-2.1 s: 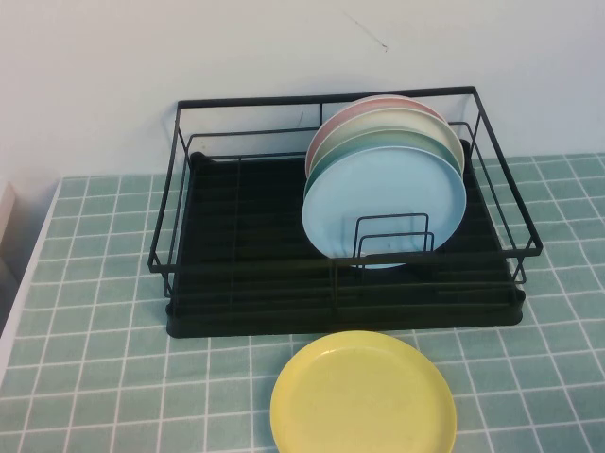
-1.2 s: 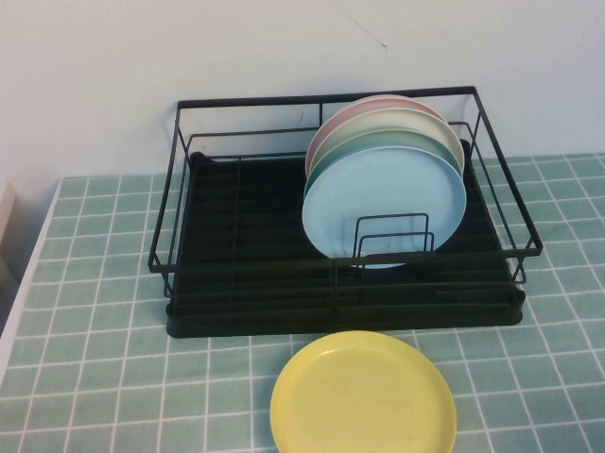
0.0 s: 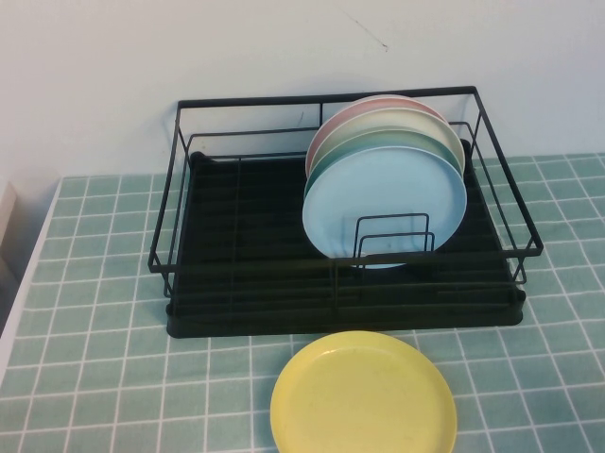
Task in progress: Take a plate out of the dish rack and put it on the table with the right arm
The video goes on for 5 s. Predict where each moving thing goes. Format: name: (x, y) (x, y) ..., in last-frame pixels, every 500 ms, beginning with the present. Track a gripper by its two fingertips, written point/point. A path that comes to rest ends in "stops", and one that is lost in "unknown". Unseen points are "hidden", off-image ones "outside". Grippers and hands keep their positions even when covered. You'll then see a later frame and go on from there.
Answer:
light blue plate: (384, 207) (384, 207) (384, 207) (384, 207) (384, 207) (383, 208) (382, 209) (398, 159) (391, 213) (359, 360) (365, 379)
robot's right gripper: outside outside outside (534, 169)/(541, 128) (443, 157)/(448, 120) (412, 175)/(417, 142) (413, 170)/(415, 155) (419, 122)/(420, 112) (470, 244)/(477, 238) (424, 349)/(431, 348) (422, 371)/(429, 370)

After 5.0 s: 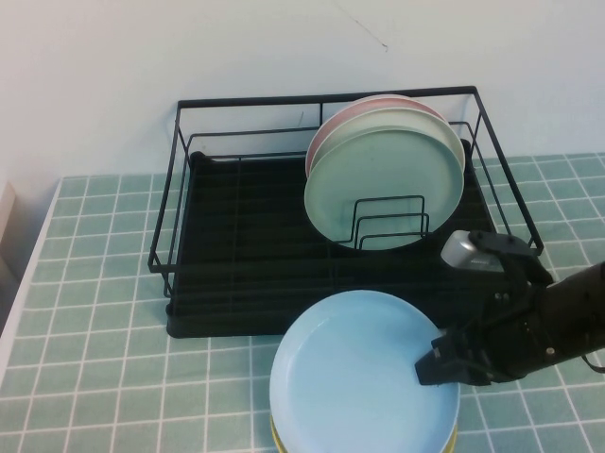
light blue plate: (365, 379) (365, 389) (368, 398) (383, 399) (372, 366) (369, 382) (366, 398) (364, 402) (367, 401) (369, 403) (367, 409)
robot's right gripper: (422, 371)/(429, 370) (413, 389)/(432, 386) (426, 410)/(450, 398) (476, 387)/(478, 386) (452, 337)/(453, 336) (437, 359)/(438, 359) (437, 380)/(437, 379) (434, 377)/(436, 376) (423, 375)/(438, 358) (451, 372)/(462, 354) (465, 269)/(465, 268)

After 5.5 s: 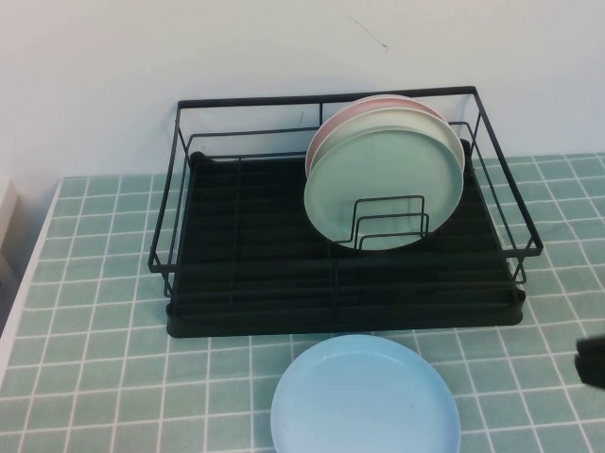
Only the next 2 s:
robot's right gripper: (582, 357)/(582, 355) outside outside outside outside

